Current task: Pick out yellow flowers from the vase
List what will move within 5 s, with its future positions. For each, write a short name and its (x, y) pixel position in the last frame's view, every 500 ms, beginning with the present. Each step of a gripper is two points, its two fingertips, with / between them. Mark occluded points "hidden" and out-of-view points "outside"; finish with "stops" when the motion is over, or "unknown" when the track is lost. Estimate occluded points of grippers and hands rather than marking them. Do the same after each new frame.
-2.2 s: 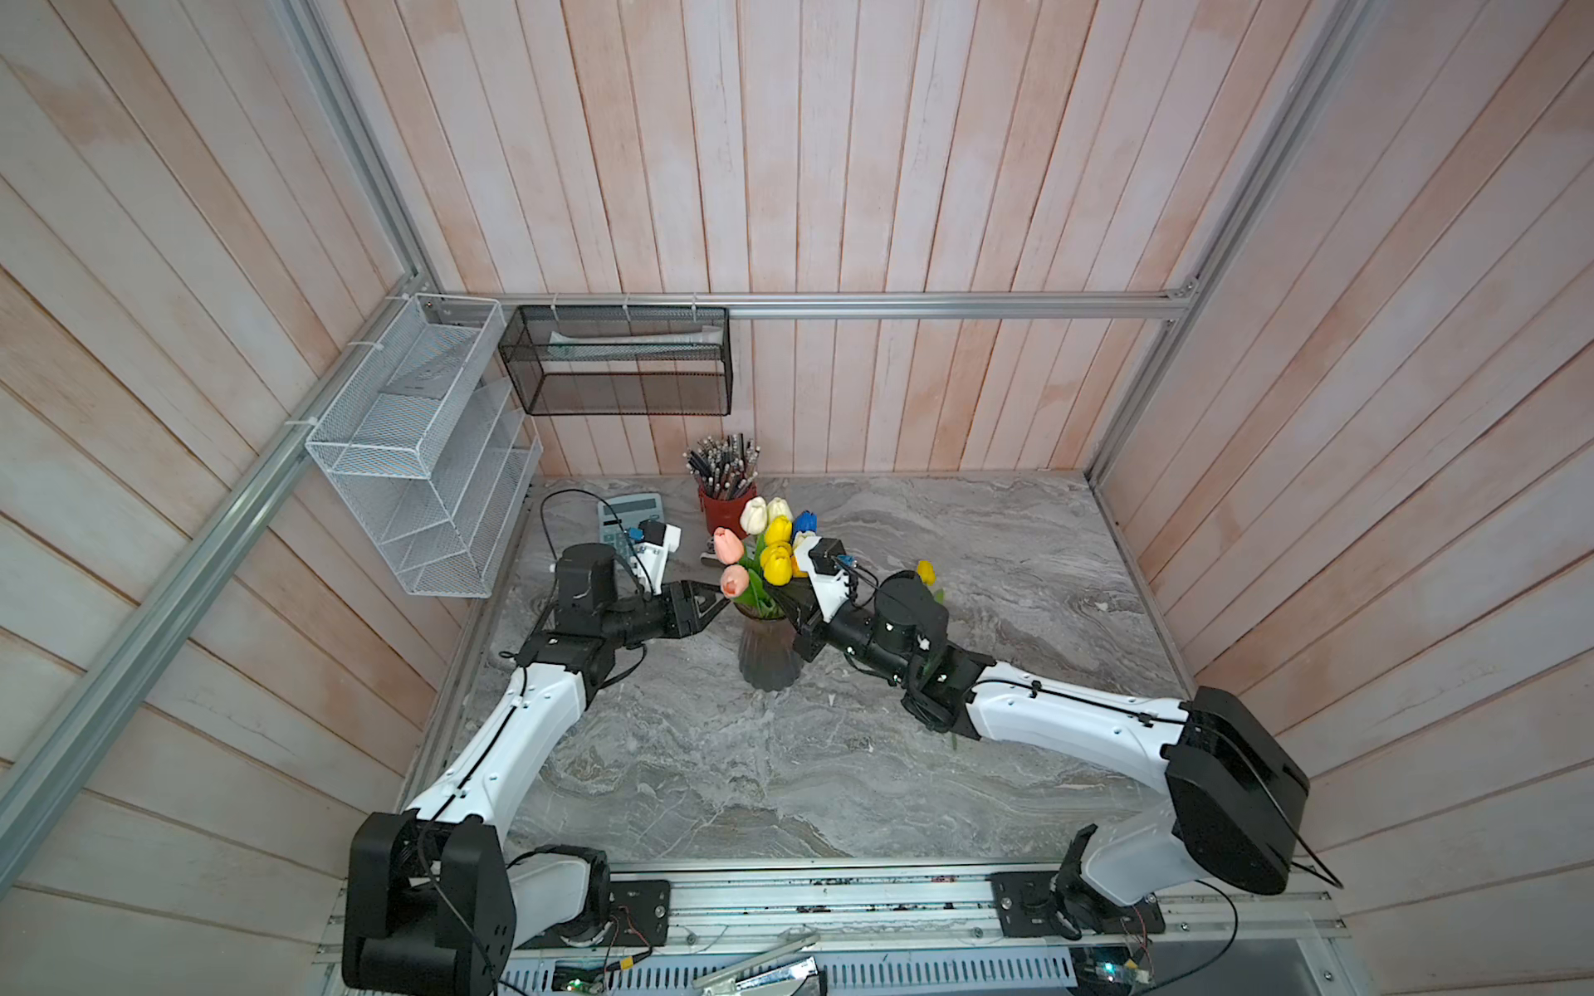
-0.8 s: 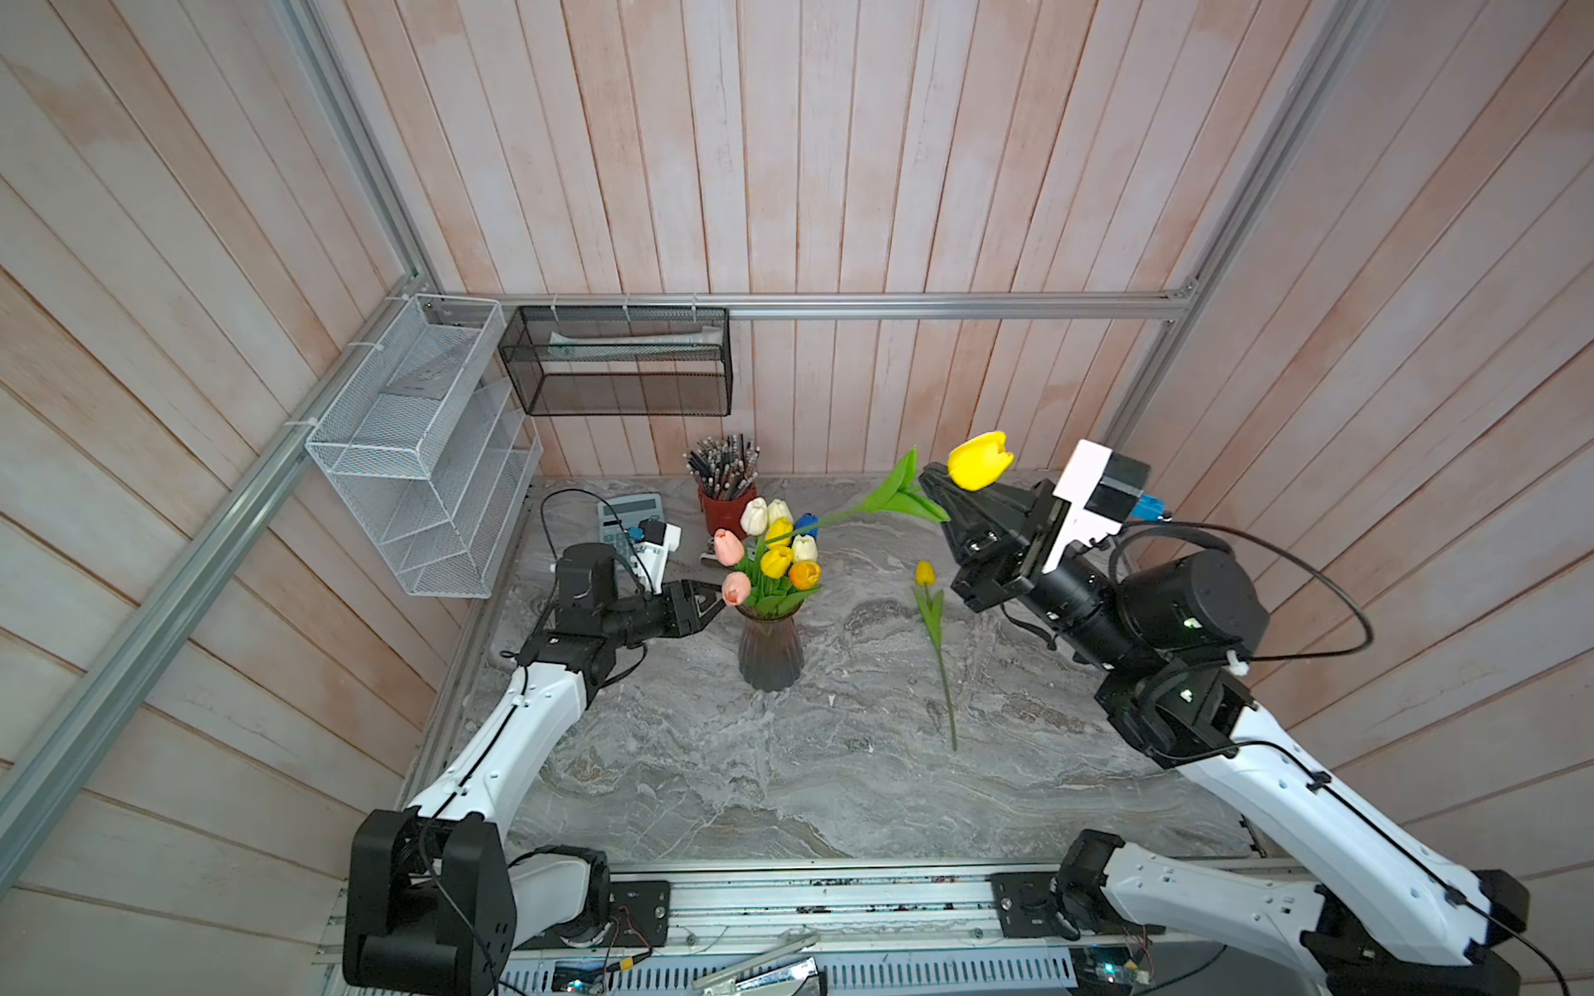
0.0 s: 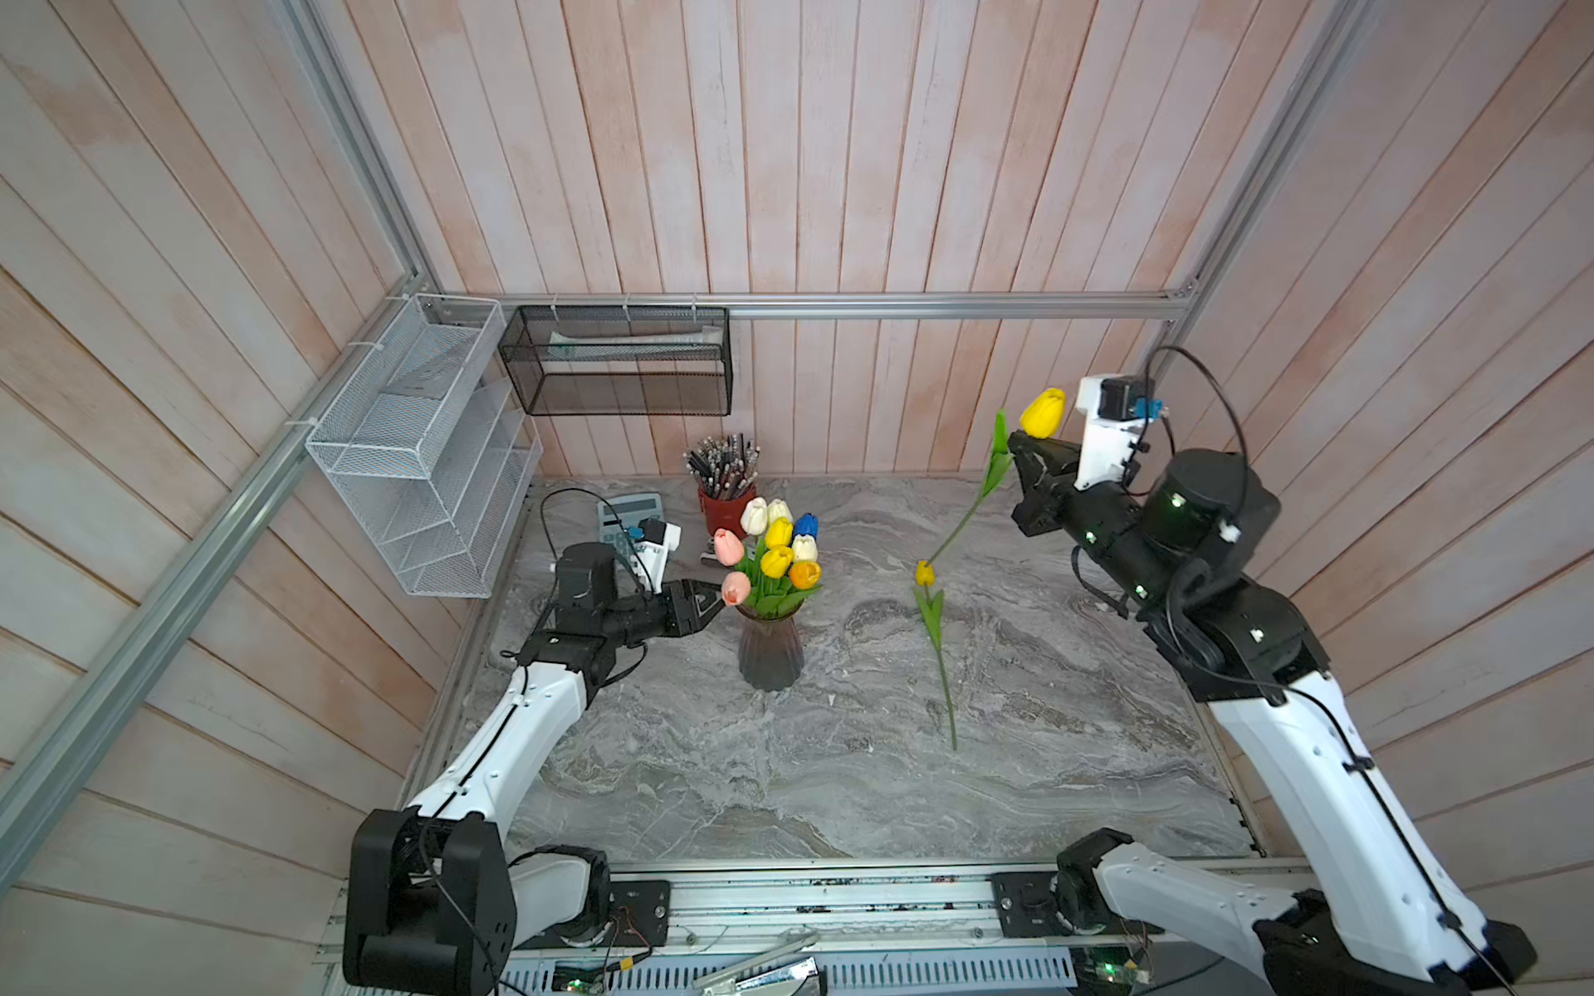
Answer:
yellow tulip: (991, 478) (951, 544) (910, 609) (901, 645) stops
robot's right gripper: (1013, 437)/(1014, 437) (950, 521)/(951, 521) (906, 555)/(908, 555) (897, 592)/(898, 592) (894, 600)/(895, 600) (891, 598)/(891, 598) (889, 598)/(892, 599) (900, 596)/(906, 597) (893, 568)/(902, 563) (839, 604)/(843, 599) (809, 606)/(812, 603)

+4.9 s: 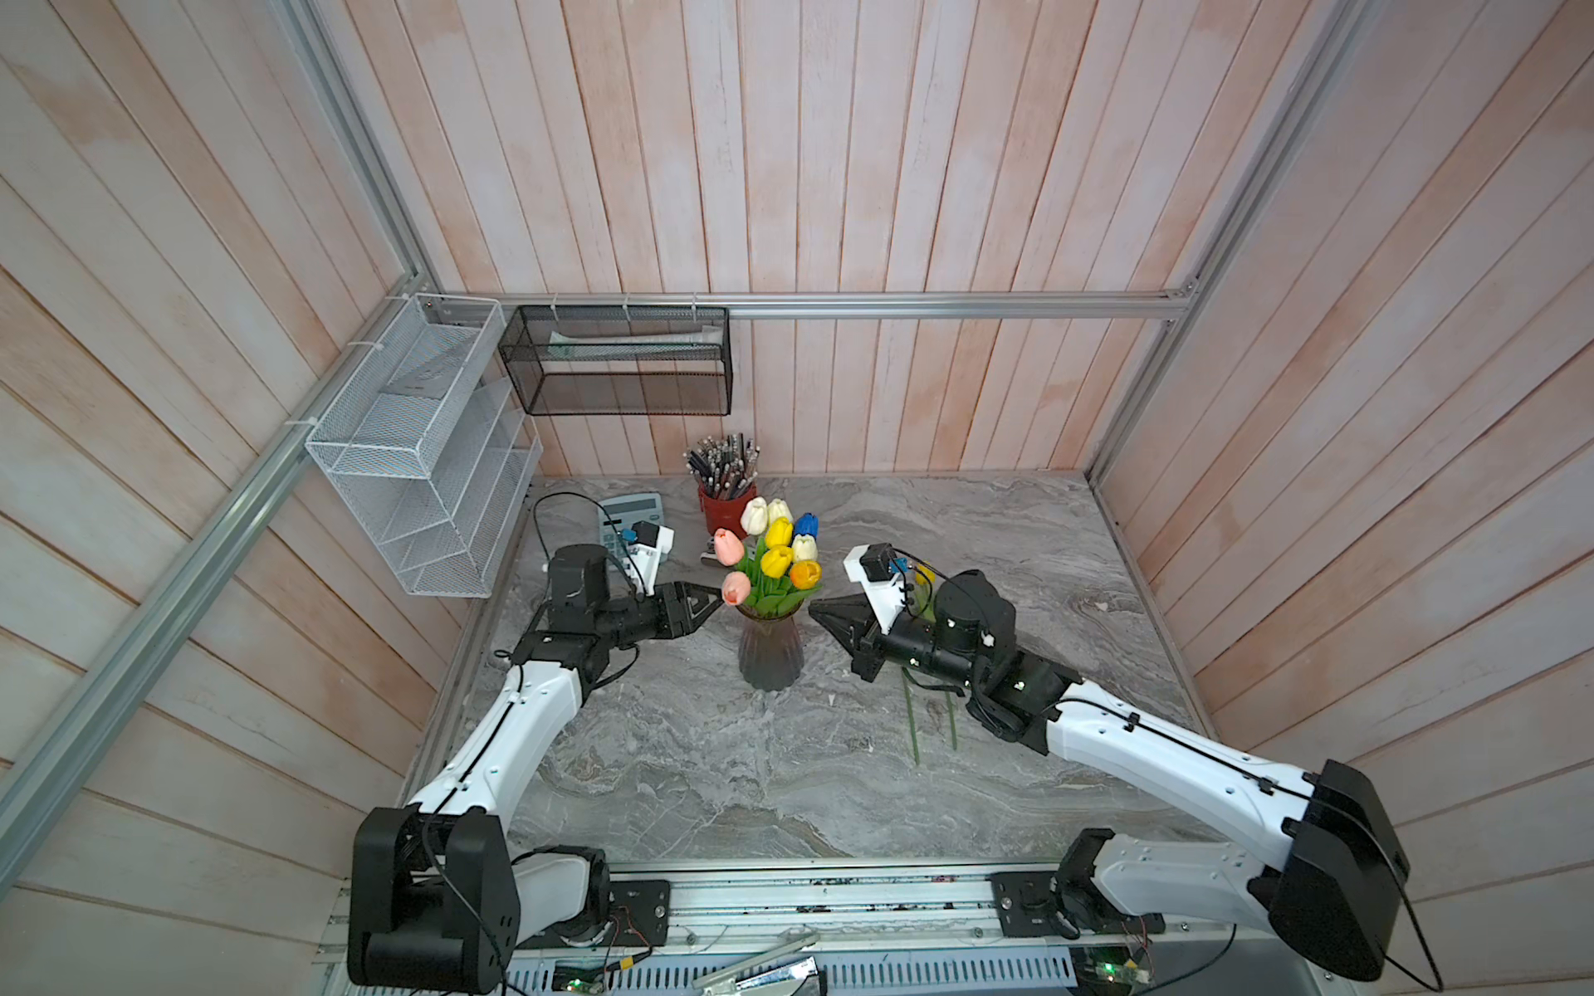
orange-yellow tulip: (787, 610) (787, 610) (787, 610) (784, 605) (782, 602) (786, 595) (790, 587) (801, 571) (827, 546) (908, 513) (960, 482)
robot's right gripper: (810, 609)/(813, 606) (803, 597)/(806, 594) (797, 590)/(802, 584) (788, 582)/(795, 575) (785, 576)/(795, 567) (789, 569)/(792, 567) (798, 558)/(800, 556) (814, 534)/(815, 532) (847, 512)/(848, 511) (936, 487)/(937, 485) (987, 437)/(989, 437)

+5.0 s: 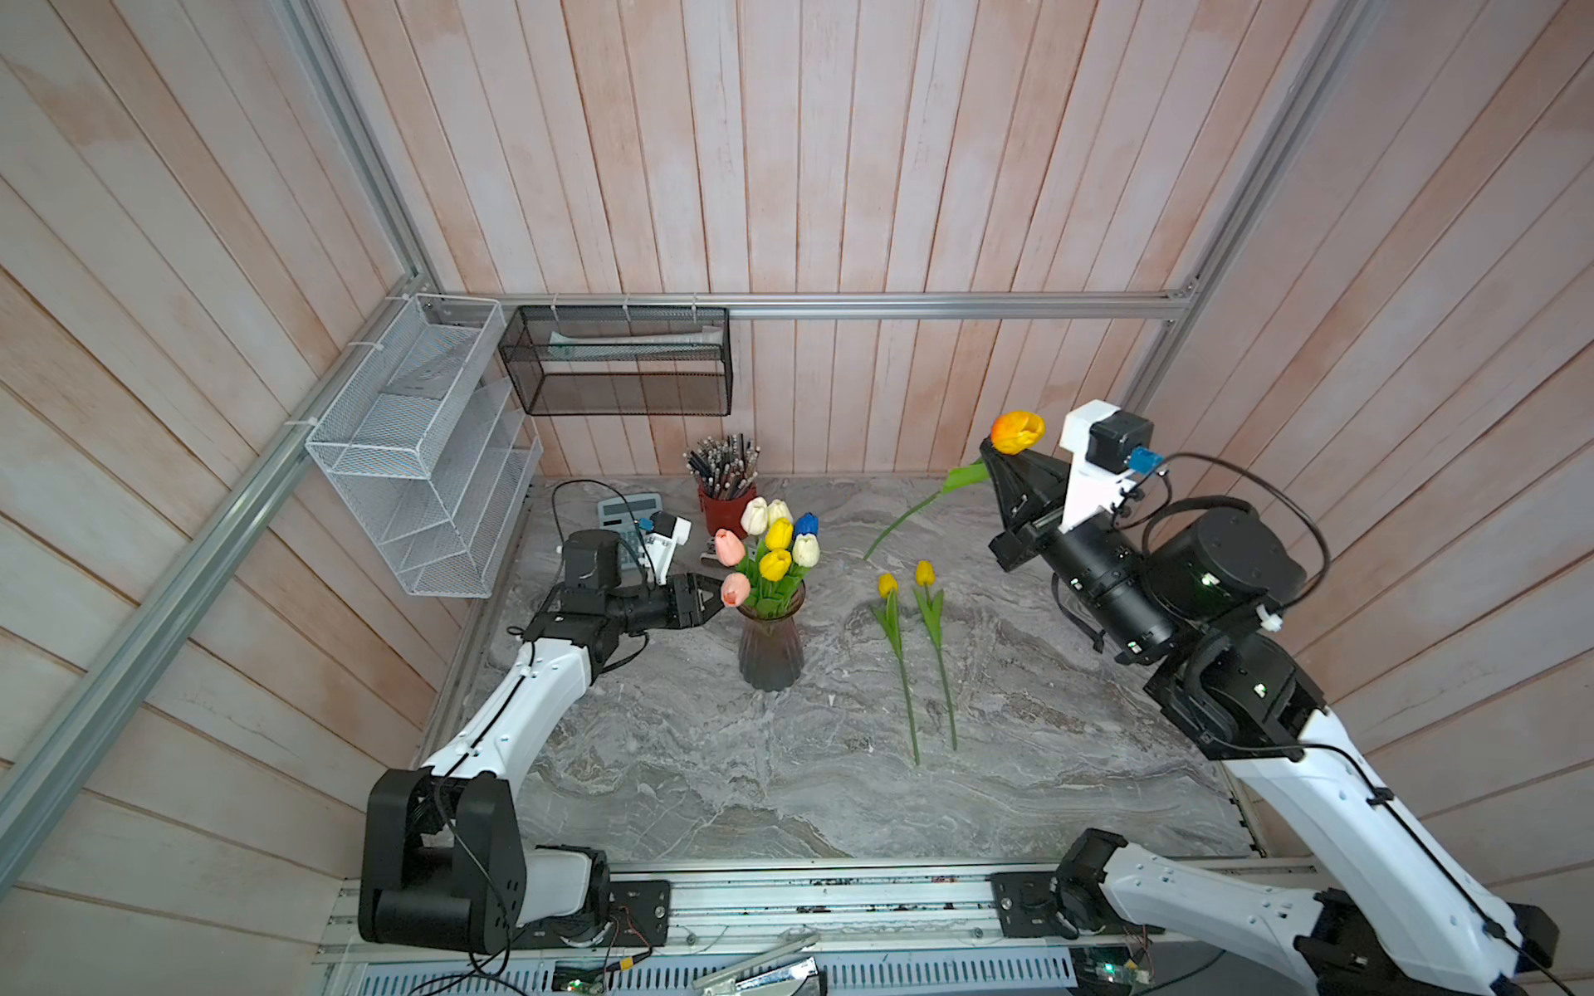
orange-yellow tulip: (959, 481) (978, 509) (977, 601) (969, 637) (984, 637) (979, 627) (968, 638) (979, 645) stops
robot's right gripper: (985, 442)/(986, 441) (995, 451)/(997, 450) (985, 550)/(986, 550) (972, 583)/(973, 583) (983, 585)/(984, 585) (973, 580)/(974, 580) (959, 582)/(966, 582) (952, 567)/(965, 566) (916, 527)/(937, 518) (891, 537)/(908, 522) (825, 592)/(832, 580)

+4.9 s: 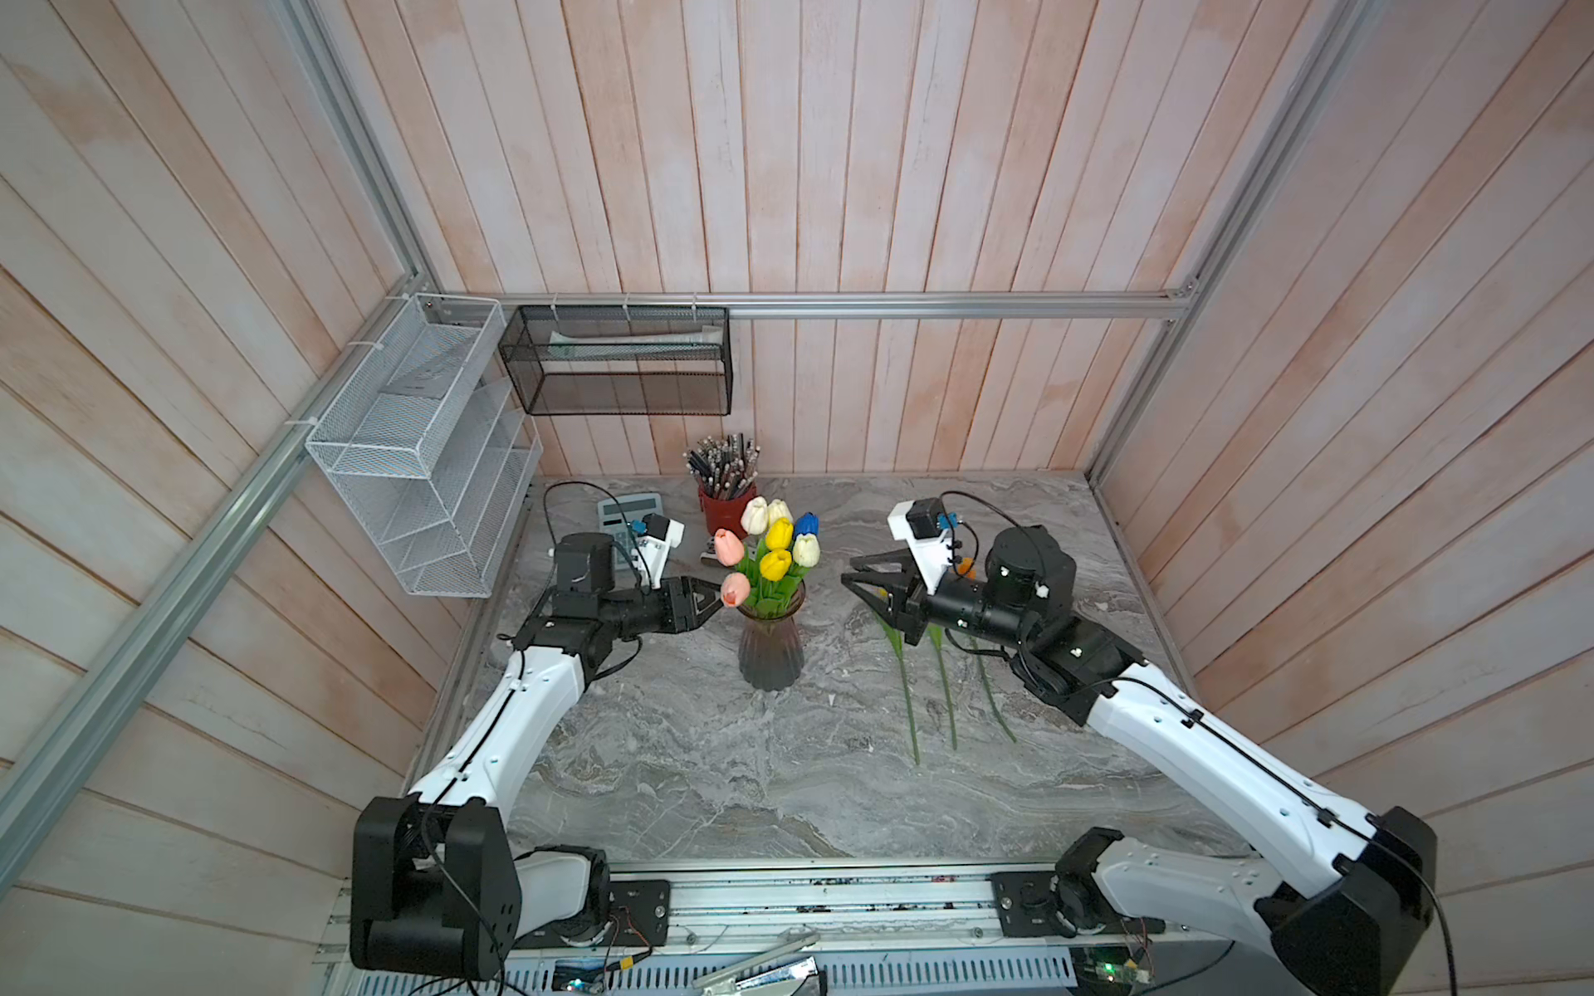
robot's right gripper: (843, 576)/(852, 564) (776, 629)/(780, 621) (764, 613)/(767, 608) (772, 592)/(776, 587) (766, 588)/(770, 583) (767, 575)/(772, 570) (758, 571)/(764, 564) (754, 572)/(759, 566) (764, 556)/(767, 553) (762, 563)/(765, 559) (767, 571)/(770, 568)

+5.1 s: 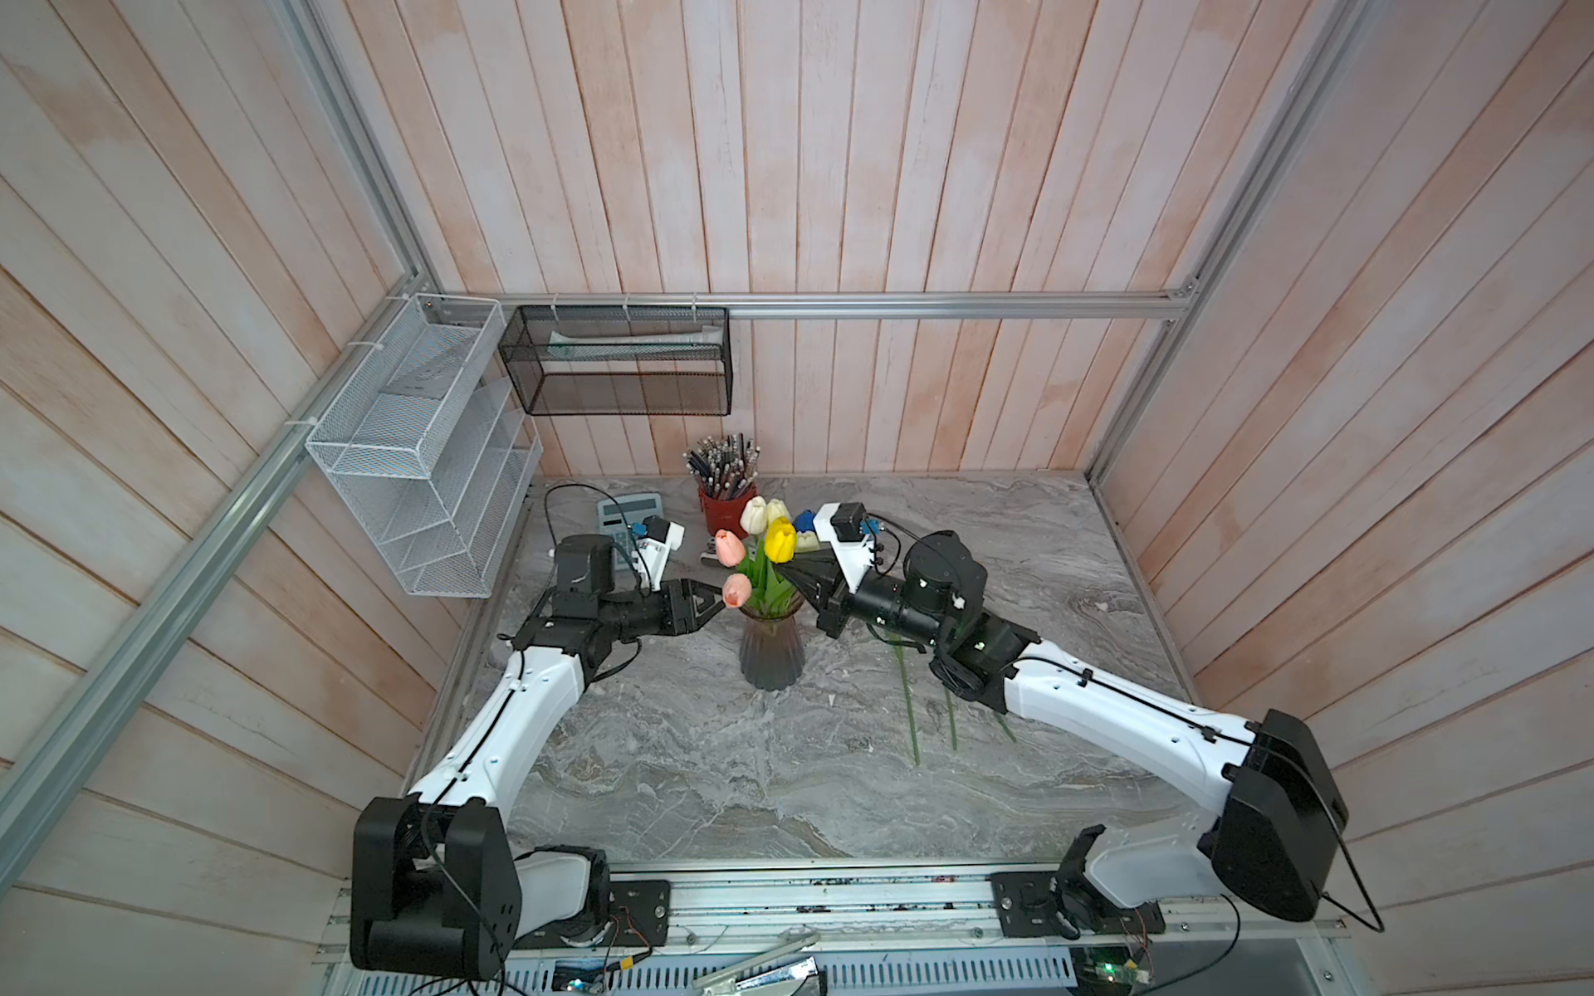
yellow tulip: (775, 588) (780, 578) (775, 580) (780, 573) (834, 535) (915, 492) (971, 465) (952, 508) (916, 568) (879, 627) (872, 635)
robot's right gripper: (775, 563)/(777, 560) (787, 547)/(789, 545) (774, 550)/(775, 548) (785, 539)/(786, 538) (843, 506)/(843, 505) (946, 467)/(947, 466) (1013, 432)/(1014, 432) (959, 455)/(960, 455) (926, 513)/(927, 513) (883, 564)/(883, 565) (867, 578)/(867, 578)

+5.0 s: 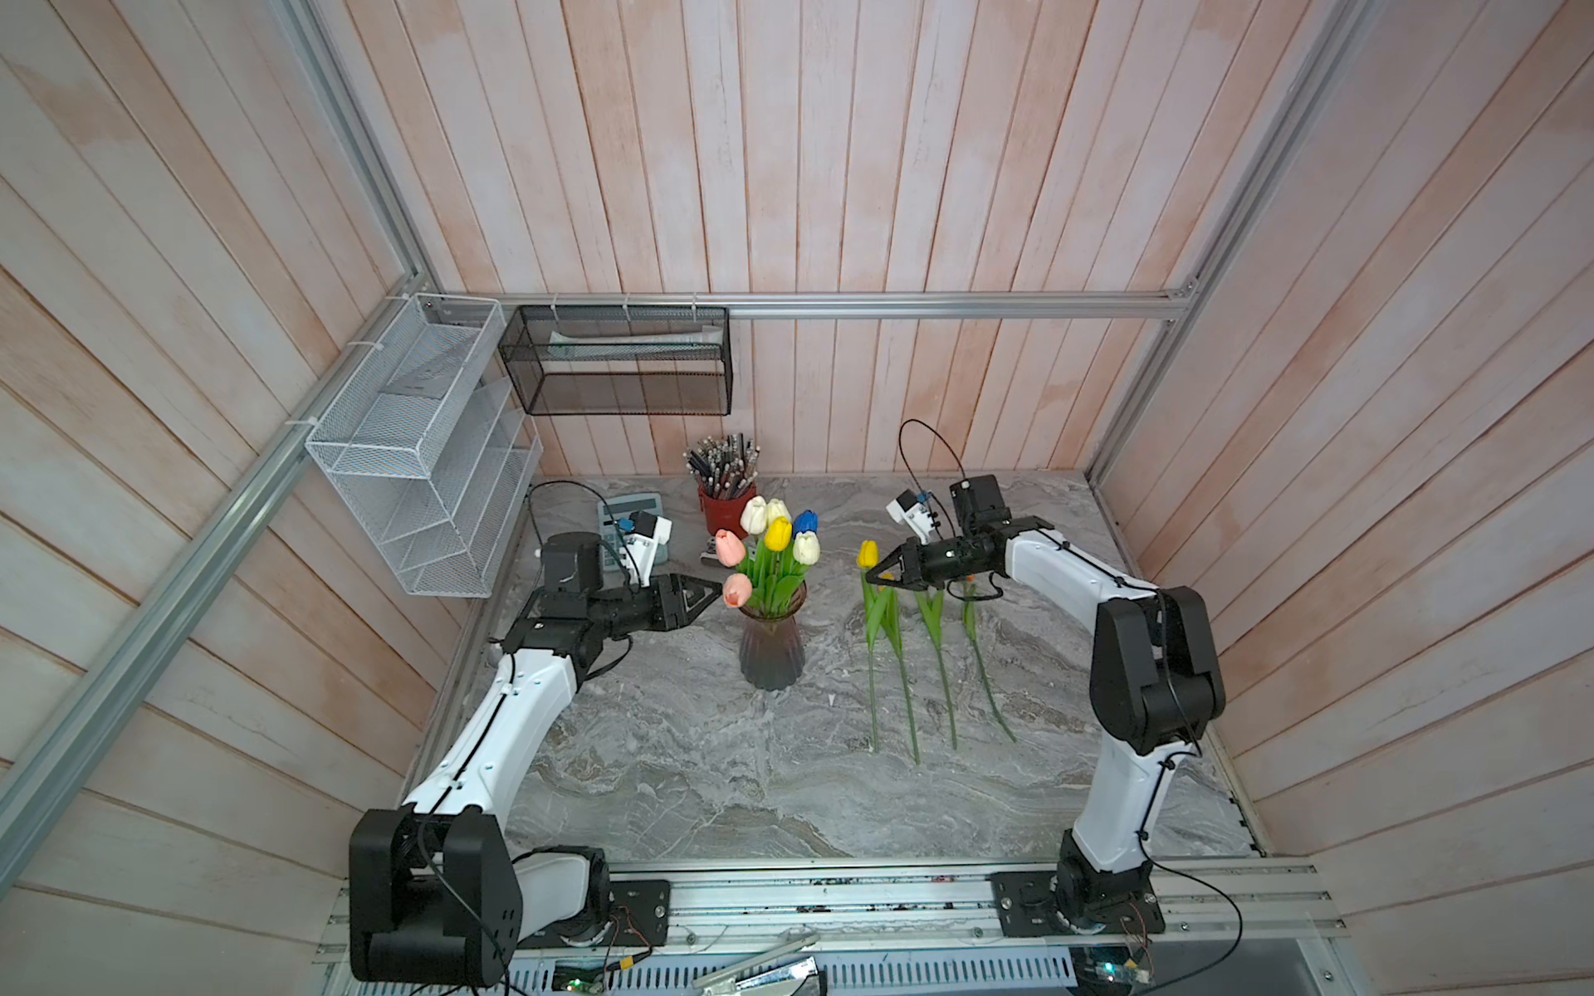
robot's right gripper: (867, 578)/(867, 578) (864, 594)/(864, 594) (856, 593)/(859, 594) (858, 571)/(864, 571) (863, 547)/(870, 541) (802, 573)/(804, 571) (769, 563)/(770, 562) (770, 552)/(770, 551) (767, 559)/(771, 558) (769, 550)/(776, 548) (767, 547)/(777, 545)

